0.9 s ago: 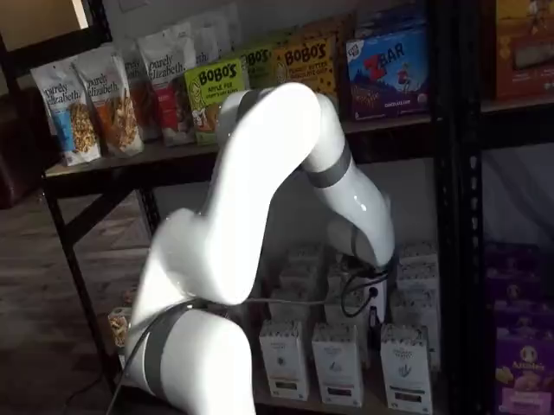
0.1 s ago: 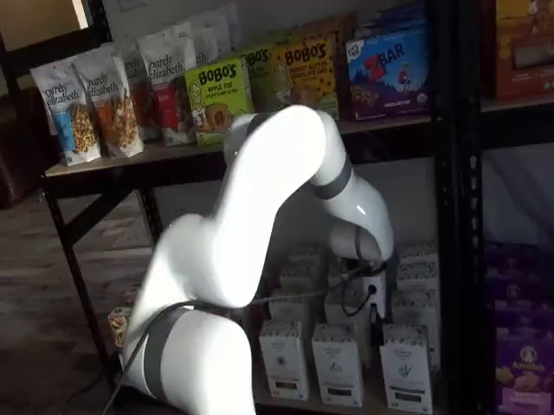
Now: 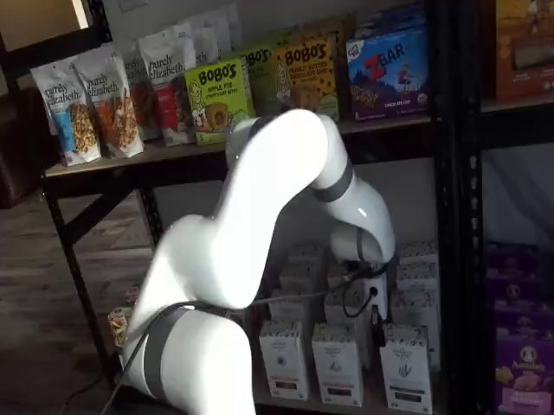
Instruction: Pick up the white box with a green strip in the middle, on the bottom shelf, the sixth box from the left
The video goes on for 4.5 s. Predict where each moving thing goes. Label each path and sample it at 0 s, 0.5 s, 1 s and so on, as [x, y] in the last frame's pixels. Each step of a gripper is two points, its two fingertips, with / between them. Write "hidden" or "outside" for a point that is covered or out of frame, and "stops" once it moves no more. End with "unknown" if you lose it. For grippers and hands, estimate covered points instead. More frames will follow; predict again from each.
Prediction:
white box with green strip: [406, 368] [406, 368] [406, 368] [406, 368] [406, 368] [405, 369] [400, 375] [385, 382] [360, 371] [345, 365]
gripper: [380, 342]/[381, 315] [387, 348]/[388, 321] [393, 354]/[394, 328] [395, 353]/[395, 332] [394, 352]/[395, 333] [394, 351]/[395, 334] [388, 357]/[389, 341] [374, 363]/[375, 345] [343, 356]/[346, 338] [329, 334]/[333, 316]

